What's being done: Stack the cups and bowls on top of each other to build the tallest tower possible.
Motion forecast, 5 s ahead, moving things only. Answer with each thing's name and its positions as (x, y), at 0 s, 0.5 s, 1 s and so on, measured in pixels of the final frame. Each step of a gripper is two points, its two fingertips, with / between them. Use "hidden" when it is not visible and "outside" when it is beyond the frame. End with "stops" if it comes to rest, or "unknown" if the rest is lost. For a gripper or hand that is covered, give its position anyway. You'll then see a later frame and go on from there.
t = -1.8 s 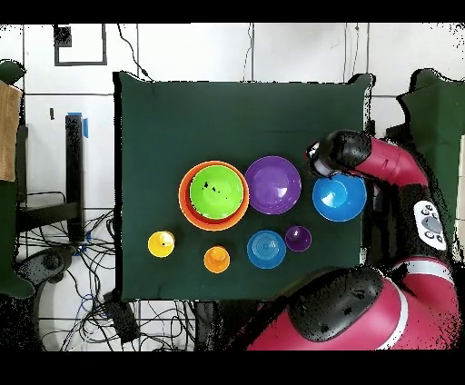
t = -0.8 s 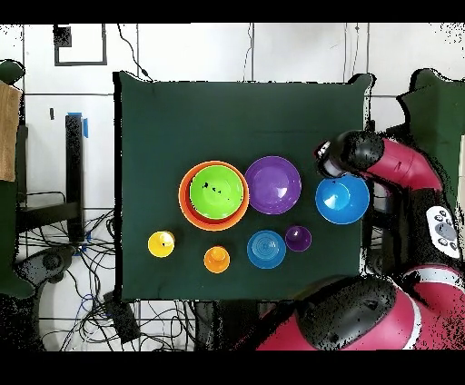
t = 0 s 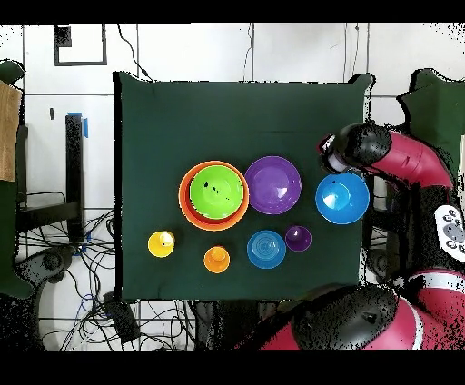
gripper: (326, 151)/(336, 161) (326, 153)/(335, 163) (326, 153)/(336, 163) (328, 152)/(338, 162) (331, 154)/(341, 164) (330, 155)/(341, 165) (325, 162)/(335, 172) (323, 176)/(333, 186) (326, 184)/(335, 194) (322, 183)/(331, 193) (318, 182)/(327, 191)

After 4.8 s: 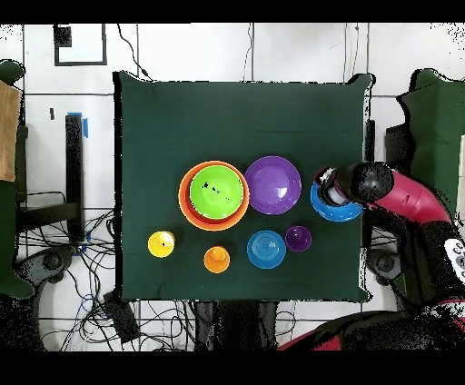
gripper: (320, 181)/(329, 191) (317, 181)/(326, 191) (318, 181)/(327, 190) (327, 178)/(337, 188) (334, 175)/(344, 186) (334, 175)/(344, 185) (323, 168)/(334, 178) (318, 167)/(328, 176) (319, 167)/(329, 177) (320, 169)/(330, 179) (313, 171)/(323, 180)

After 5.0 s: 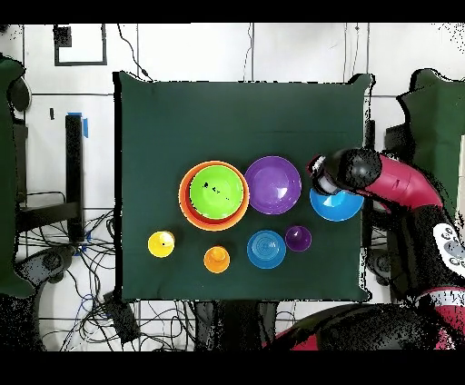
blue bowl: (337, 195) (336, 195) (332, 194) (333, 196) (333, 195) (336, 194) (342, 194) (342, 195) (341, 197) (345, 191) (346, 178)
gripper: (312, 171)/(322, 181) (306, 175)/(315, 183) (313, 176)/(315, 177) (316, 175)/(317, 176) (315, 175)/(317, 176) (321, 177)/(321, 177) (325, 175)/(325, 175) (324, 176)/(324, 176) (322, 180)/(322, 180) (325, 171)/(325, 171) (326, 156)/(326, 156)

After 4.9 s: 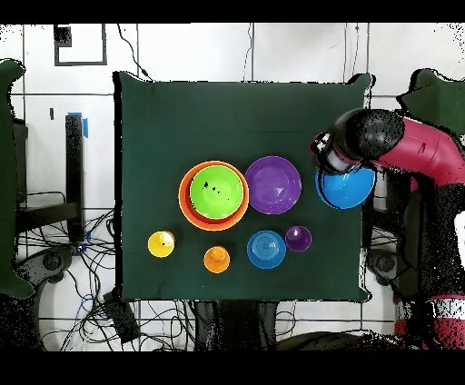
blue bowl: (345, 180) (346, 172) (343, 167) (331, 158) (315, 150) (295, 148) (269, 147) (255, 152) (248, 162) (246, 178) (237, 190)
gripper: (326, 159)/(326, 159) (327, 152)/(327, 152) (323, 148)/(323, 148) (308, 138)/(308, 138) (292, 130)/(292, 130) (269, 129)/(269, 129) (243, 130)/(243, 130) (227, 136)/(227, 136) (223, 147)/(223, 147) (224, 163)/(224, 163) (218, 173)/(218, 173)

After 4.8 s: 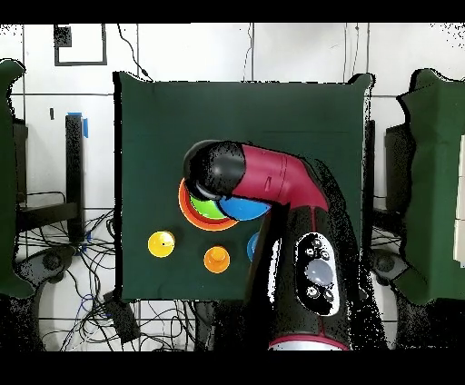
blue bowl: (243, 189) (229, 191) (210, 194) (222, 185) (231, 182) (230, 189) (231, 192) (231, 193) (228, 193) (213, 194) (212, 194)
gripper: (223, 172)/(223, 172) (207, 174)/(207, 174) (194, 174)/(194, 174) (207, 162)/(207, 162) (217, 161)/(217, 161) (214, 170)/(214, 170) (214, 171)/(214, 171) (214, 173)/(214, 173) (209, 173)/(209, 173) (190, 174)/(190, 174) (189, 174)/(189, 174)

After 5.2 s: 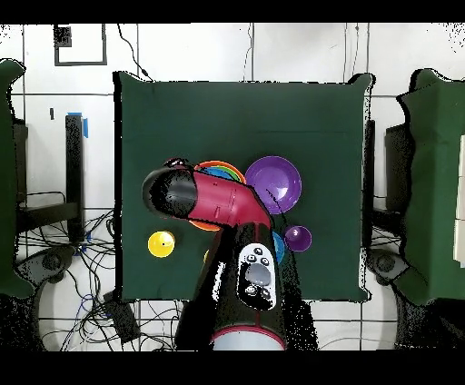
blue bowl: (212, 194) (221, 199) (221, 198) (217, 193) stops
gripper: (194, 174)/(194, 174) (205, 180)/(205, 180) (203, 179)/(206, 183) (196, 180)/(207, 190) (199, 181)/(210, 191) (210, 170)/(220, 181) (229, 158)/(238, 170) (242, 159)/(251, 171) (233, 159)/(244, 172) (255, 153)/(265, 165) (266, 170)/(276, 180)

